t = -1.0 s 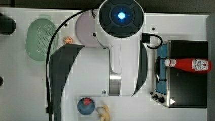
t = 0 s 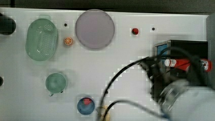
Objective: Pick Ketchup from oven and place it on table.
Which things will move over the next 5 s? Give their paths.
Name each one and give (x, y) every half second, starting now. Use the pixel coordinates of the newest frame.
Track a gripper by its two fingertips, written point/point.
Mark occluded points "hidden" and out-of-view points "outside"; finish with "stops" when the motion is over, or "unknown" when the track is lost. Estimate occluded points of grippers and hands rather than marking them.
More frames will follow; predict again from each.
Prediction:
red ketchup bottle: (190, 65) (190, 65) (190, 65) (190, 65) (190, 65) (191, 64) (192, 65) (186, 59) hidden hidden hidden
gripper: (156, 91)/(145, 66) (182, 84)/(179, 63) (200, 86)/(200, 67) (196, 73)/(197, 56) (194, 73)/(196, 57) (195, 72)/(197, 60) (198, 73)/(199, 60) (190, 64)/(187, 47) (135, 57)/(126, 42) (112, 68)/(105, 57) (115, 73)/(109, 64)

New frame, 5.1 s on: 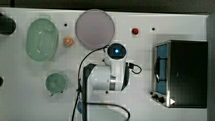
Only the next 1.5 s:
gripper: (115, 75)/(109, 67) (116, 74)/(108, 63) (120, 65)/(111, 51) (124, 47)/(110, 25)

